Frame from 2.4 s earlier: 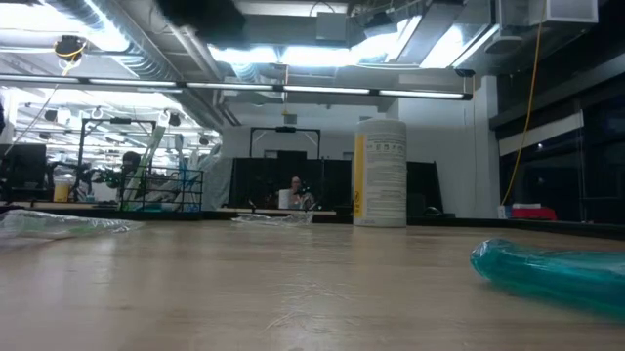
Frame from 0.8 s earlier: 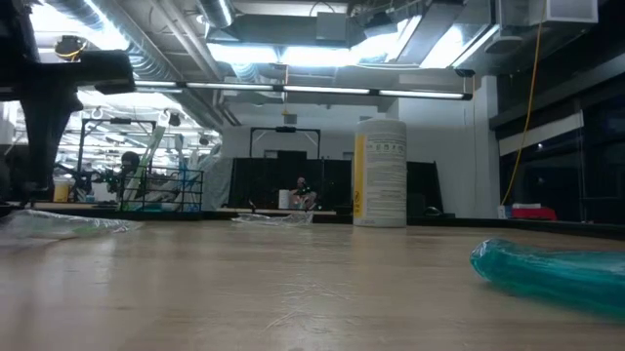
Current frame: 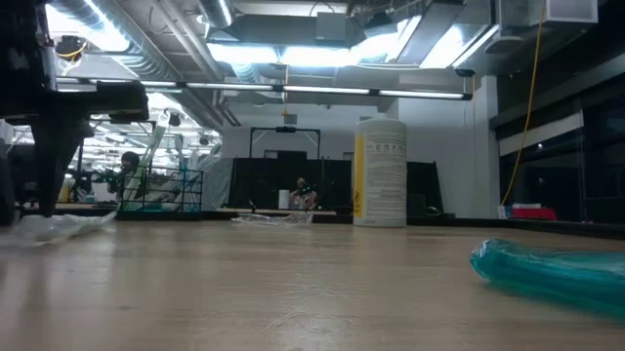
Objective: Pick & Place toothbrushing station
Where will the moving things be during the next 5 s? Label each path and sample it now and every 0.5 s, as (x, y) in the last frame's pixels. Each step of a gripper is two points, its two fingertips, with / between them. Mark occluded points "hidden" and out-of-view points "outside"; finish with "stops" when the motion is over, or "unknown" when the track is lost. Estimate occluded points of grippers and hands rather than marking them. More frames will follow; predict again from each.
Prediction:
plastic-wrapped green toothbrush: (51, 229) (54, 229) (75, 224) (137, 191) (169, 131) (162, 106) (156, 117) (152, 134) (147, 152) (143, 162) (138, 166)
robot's left gripper: (46, 216)/(14, 222) (52, 217)/(22, 222) (77, 221)/(72, 223) (166, 177)/(166, 177) (219, 91)/(219, 91) (185, 61)/(185, 61) (170, 76)/(171, 76) (160, 87)/(161, 88) (162, 108)/(163, 108) (169, 120)/(169, 120) (164, 126)/(164, 126)

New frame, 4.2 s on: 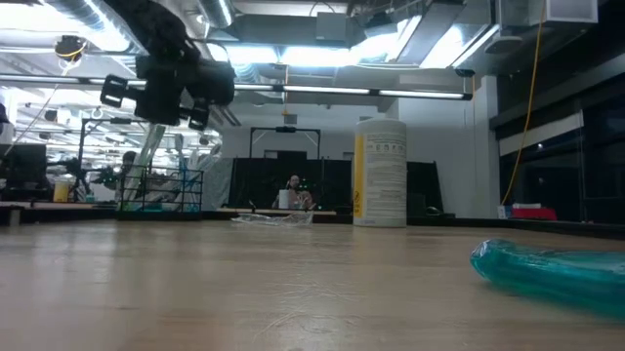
blue mouthwash bottle with white cap: (571, 279) (571, 279) (571, 279) (571, 279) (571, 279) (571, 279) (571, 279) (571, 279) (571, 279) (551, 276) (469, 266)
robot's left gripper: (155, 119)/(155, 119) (181, 118)/(181, 118) (155, 125)/(158, 126) (158, 111)/(166, 114) (187, 77)/(198, 78) outside outside outside outside outside outside
robot's right gripper: outside outside outside outside outside outside outside outside outside outside (366, 191)/(373, 197)

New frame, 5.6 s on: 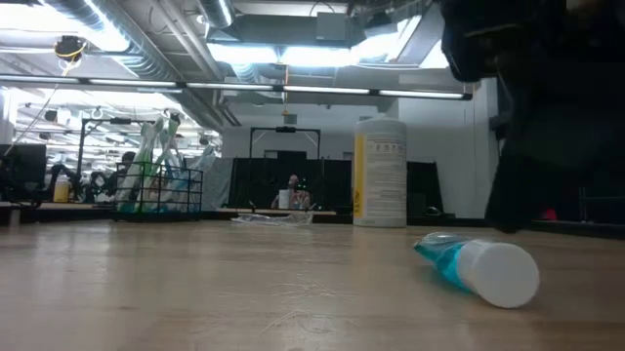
blue mouthwash bottle with white cap: (472, 267) (357, 257) (334, 252) (334, 252) (331, 252) (333, 253) (267, 254) (183, 151) hidden hidden hidden
robot's right gripper: (489, 208)/(493, 214) (388, 228)/(395, 233) (278, 180)/(285, 186) (322, 186)/(339, 202) (309, 211)/(340, 234) (296, 228)/(331, 254) (240, 238)/(257, 250) (205, 192)/(207, 195) outside outside outside

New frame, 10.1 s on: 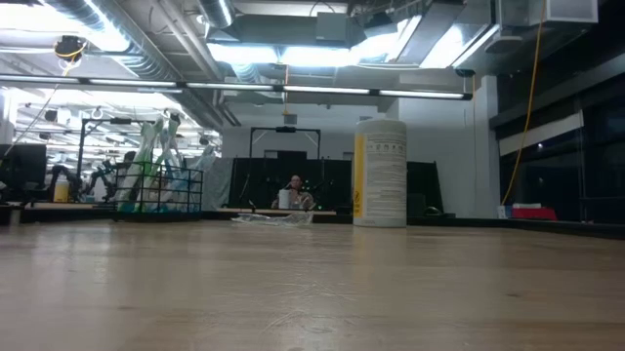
blue mouthwash bottle with white cap: hidden hidden hidden (281, 37) (236, 70) (183, 107) (167, 129) (162, 140) (160, 145) (160, 150) (159, 157)
robot's left gripper: outside outside outside outside (228, 63)/(234, 63) (185, 82)/(192, 83) (172, 116)/(180, 116) (163, 120)/(171, 121) (162, 130)/(170, 131) (162, 131)/(170, 133) (165, 140)/(172, 142)

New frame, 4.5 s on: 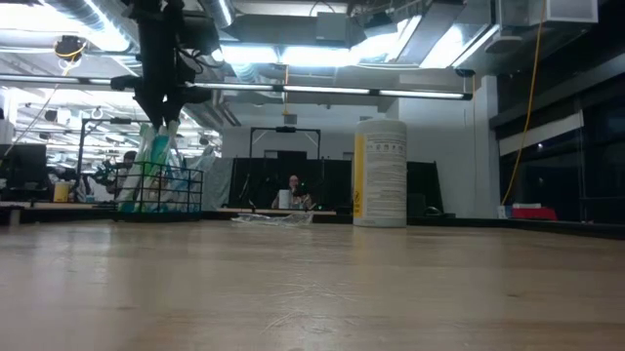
blue mouthwash bottle with white cap: (160, 150) (159, 157) (160, 167) (161, 168) (161, 169) (161, 169) (161, 170) (162, 172) (162, 173) (159, 173) (149, 175)
robot's left gripper: (162, 131)/(170, 133) (165, 140)/(172, 142) (159, 157)/(166, 158) (159, 158)/(166, 160) (156, 157)/(162, 159) (159, 157)/(164, 159) (160, 159)/(164, 161) (158, 160)/(162, 162) (168, 166)/(172, 168) (160, 161)/(165, 162) (149, 151)/(159, 154)

